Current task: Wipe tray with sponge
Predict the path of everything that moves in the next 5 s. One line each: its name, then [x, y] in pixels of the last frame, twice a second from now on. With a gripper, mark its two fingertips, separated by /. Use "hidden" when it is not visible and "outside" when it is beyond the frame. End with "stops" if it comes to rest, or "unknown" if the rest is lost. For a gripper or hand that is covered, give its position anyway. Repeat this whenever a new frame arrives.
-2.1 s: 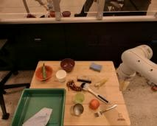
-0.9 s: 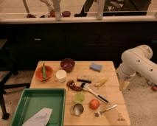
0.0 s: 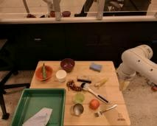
robot's right gripper: [121, 90]/[116, 73] [116, 86]/[114, 69] [109, 81]/[111, 66] [104, 79]/[106, 64] [101, 78]/[103, 63] [101, 78]/[103, 63] [99, 75]/[103, 62] [99, 76]/[104, 63] [97, 76]/[101, 63] [95, 74]/[99, 62] [95, 72]/[98, 61]

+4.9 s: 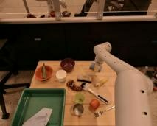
blue sponge: [96, 67] [96, 67] [96, 67] [96, 67] [95, 67] [94, 68] [95, 67] [95, 66] [94, 63] [90, 65] [82, 70]
robot's right gripper: [95, 72]/[99, 61] [97, 72]/[100, 61] [97, 73]/[101, 63] [97, 74]/[100, 64] [97, 75]/[100, 65] [98, 72]/[99, 68] [99, 70]/[99, 69] [99, 69]/[100, 68] [99, 66]/[99, 65] [95, 67]/[95, 66] [88, 71]/[88, 70]

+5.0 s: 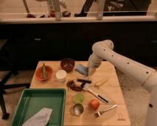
blue sponge: [82, 70] [81, 75] [81, 76] [78, 78] [65, 85] [57, 94] [54, 96] [51, 98] [44, 101] [37, 105] [39, 104]
robot's right gripper: [88, 71]/[88, 70] [86, 76]/[86, 75] [86, 77]/[86, 76] [84, 78]/[83, 77] [71, 83]/[71, 82] [63, 91]/[63, 90] [60, 94]/[59, 93] [60, 94]/[59, 93] [51, 97]/[50, 97] [41, 102]/[41, 101] [44, 101]/[43, 100]

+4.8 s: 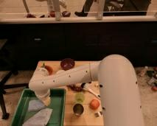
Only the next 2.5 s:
blue sponge: [37, 105] [42, 103] [45, 101] [43, 102] [42, 105] [43, 106]
robot's right gripper: [43, 102]/[42, 101] [47, 100]/[47, 99] [50, 98]/[49, 97] [48, 97]/[48, 96] [47, 99]/[46, 98] [45, 101]/[44, 100]

